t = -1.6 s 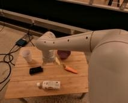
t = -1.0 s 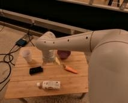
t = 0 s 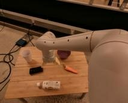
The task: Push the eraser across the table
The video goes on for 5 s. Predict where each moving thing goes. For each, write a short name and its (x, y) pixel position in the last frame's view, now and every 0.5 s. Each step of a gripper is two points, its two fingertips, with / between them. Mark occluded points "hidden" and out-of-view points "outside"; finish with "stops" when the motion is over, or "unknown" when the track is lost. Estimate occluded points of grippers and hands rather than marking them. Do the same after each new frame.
robot's right gripper: (44, 68)/(59, 66) (44, 68)/(59, 66) (44, 68)/(59, 66) (42, 68)/(57, 66) (38, 68)/(52, 64) (32, 68)/(45, 64) (27, 69)/(40, 64) (27, 70)/(39, 66) (28, 71)/(40, 66) (30, 72)/(42, 67) (29, 73)/(42, 68)

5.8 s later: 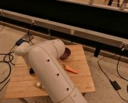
black eraser: (36, 70) (38, 69) (41, 69) (44, 69) (46, 69) (48, 69) stops
robot's right gripper: (31, 72)/(43, 68) (33, 71)/(45, 68) (35, 71)/(47, 68) (38, 70)/(50, 68) (41, 70)/(53, 69) (44, 70)/(57, 70) (46, 70)/(59, 70) (43, 68)/(56, 69) (39, 69)/(52, 68) (39, 68)/(51, 67) (41, 68)/(53, 67)

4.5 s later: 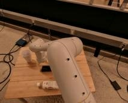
black eraser: (48, 69) (48, 69) (49, 69) (51, 69) (53, 70) (56, 71) (59, 71) stops
robot's right gripper: (39, 68)/(51, 67) (41, 68)/(53, 67) (43, 68)/(55, 67) (46, 69)/(58, 69) (48, 70)/(60, 70) (50, 71)/(62, 71) (53, 72)/(65, 74) (56, 74)/(68, 76) (53, 70)/(66, 73) (53, 70)/(66, 72) (54, 69)/(66, 71)

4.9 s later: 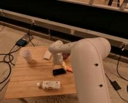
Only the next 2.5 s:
black eraser: (59, 72) (59, 72) (60, 72) (61, 74) (63, 76) (64, 77)
robot's right gripper: (53, 69)/(66, 71) (55, 70)/(67, 71) (56, 71)/(68, 73) (58, 74)/(70, 77) (60, 79)/(72, 82) (62, 81)/(74, 85)

